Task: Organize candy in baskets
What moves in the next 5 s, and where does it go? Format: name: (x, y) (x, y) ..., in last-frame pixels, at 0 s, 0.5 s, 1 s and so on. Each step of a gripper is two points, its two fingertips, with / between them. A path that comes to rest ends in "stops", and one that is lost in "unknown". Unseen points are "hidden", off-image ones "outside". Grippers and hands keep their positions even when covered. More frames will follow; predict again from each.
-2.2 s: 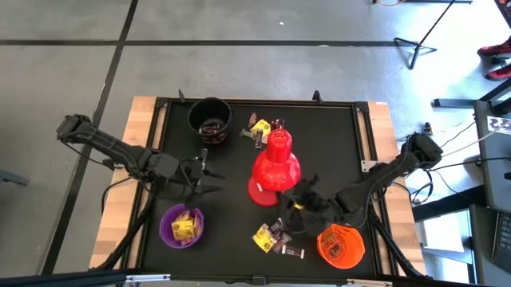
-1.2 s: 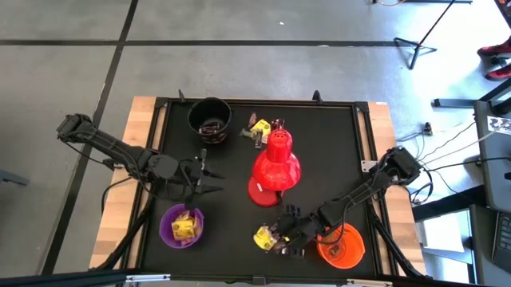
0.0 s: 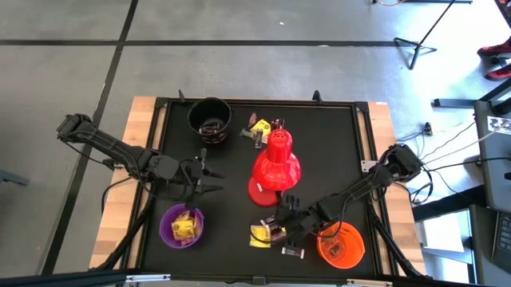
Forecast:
brown mini chocolate bar: (271, 227) (271, 226) (269, 225) (263, 221) (247, 201) (237, 196) (235, 192) (226, 171) (218, 150) (204, 116) (207, 124)
left gripper: (226, 178)/(224, 188) (226, 178)/(224, 189) (227, 180)/(226, 190) (231, 185)/(229, 196) (233, 196)/(228, 206) (236, 194)/(232, 203) (235, 190)/(233, 196) (226, 169)/(226, 174) (216, 149)/(218, 153) (202, 116)/(204, 120) (208, 123)/(205, 133)
right gripper: (264, 223)/(267, 234) (265, 224)/(267, 231) (265, 223)/(267, 228) (262, 219)/(263, 224) (246, 199)/(245, 203) (237, 195)/(236, 199) (237, 194)/(236, 200) (235, 194)/(237, 203) (233, 193)/(237, 206) (234, 193)/(238, 206) (237, 195)/(241, 209)

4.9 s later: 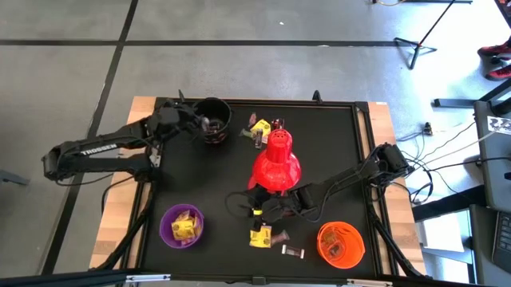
pinkish-brown wrapped candy: (279, 238) (279, 238) (279, 238) (279, 238) (279, 238) (279, 238) (279, 238) (295, 238) hidden hidden hidden
left gripper: (207, 119)/(204, 129) (214, 138)/(213, 149) (217, 148)/(216, 159) stops
right gripper: (234, 193)/(238, 206) (250, 205)/(254, 220) (263, 219)/(266, 234) (270, 229)/(274, 243) (274, 232)/(278, 245) (276, 236)/(279, 242) (278, 236)/(279, 241) (302, 236)/(303, 241) (331, 241)/(332, 246) stops

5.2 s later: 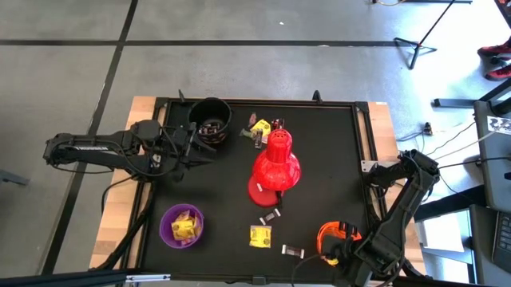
right gripper: (331, 242)/(332, 246) (332, 241)/(333, 247) (333, 239)/(333, 248) (335, 236)/(334, 250) (335, 235)/(334, 249) (333, 236)/(333, 250) (324, 234)/(324, 249) (293, 227)/(295, 242) (261, 223)/(267, 237) (254, 227)/(262, 240) (253, 229)/(262, 241)

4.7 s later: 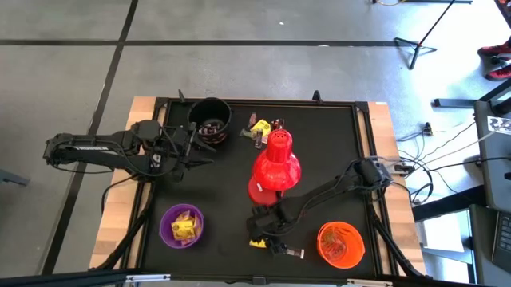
yellow candy packet: (260, 236) (260, 236) (259, 235) (259, 234) (258, 231) (255, 225) (254, 223) (253, 221) (252, 219) (248, 218) (247, 216)
left gripper: (216, 151)/(215, 161) (216, 151)/(215, 161) (216, 151)/(215, 161) (216, 151)/(215, 161) (216, 151)/(215, 161) (220, 166)/(217, 174) (229, 180)/(225, 188) (239, 194)/(234, 201) (249, 208)/(244, 214) stops
right gripper: (253, 228)/(262, 242) (253, 229)/(262, 241) (256, 231)/(260, 237) (256, 231)/(259, 235) (255, 229)/(259, 233) (253, 223)/(257, 227) (253, 220)/(256, 224) (252, 219)/(255, 223) (252, 217)/(255, 221) (248, 216)/(251, 220) (246, 214)/(250, 220)

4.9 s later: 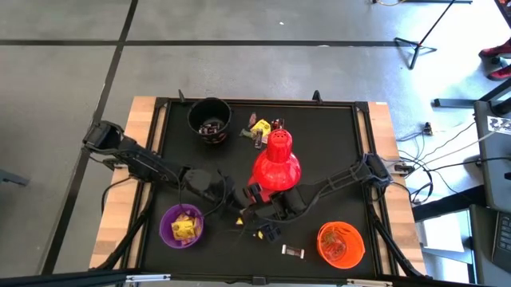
yellow candy packet: (247, 217) (247, 214) (241, 207) (215, 200) (185, 205) (177, 219) (177, 219) (177, 219) (179, 221) stops
left gripper: (247, 210)/(244, 214) (244, 210)/(242, 213) (236, 204)/(234, 207) (210, 198)/(208, 200) (183, 202)/(180, 205) (177, 216)/(174, 218) (177, 216)/(174, 218) (177, 216)/(174, 218) (179, 215)/(173, 220) (182, 214)/(171, 222) (185, 213)/(171, 224)
right gripper: (247, 215)/(250, 219) (245, 210)/(252, 222) (250, 210)/(256, 224) (252, 211)/(258, 226) (245, 214)/(253, 229) (232, 219)/(240, 233) (227, 219)/(236, 234) stops

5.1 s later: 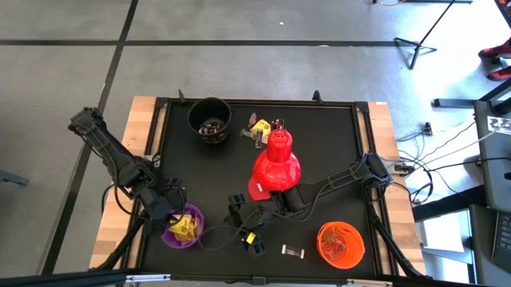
left gripper: (185, 213)/(172, 224) (195, 211)/(182, 223) (209, 205)/(200, 218) (216, 203)/(206, 216) (220, 196)/(212, 208) (221, 195)/(214, 206) stops
right gripper: (227, 219)/(236, 234) (225, 219)/(234, 234) (224, 219)/(233, 234) (224, 220)/(233, 235) (225, 221)/(234, 236) (233, 217)/(238, 232) (241, 217)/(244, 232) (246, 219)/(250, 234) (251, 214)/(253, 229) (255, 210)/(256, 225) (255, 209)/(256, 224)

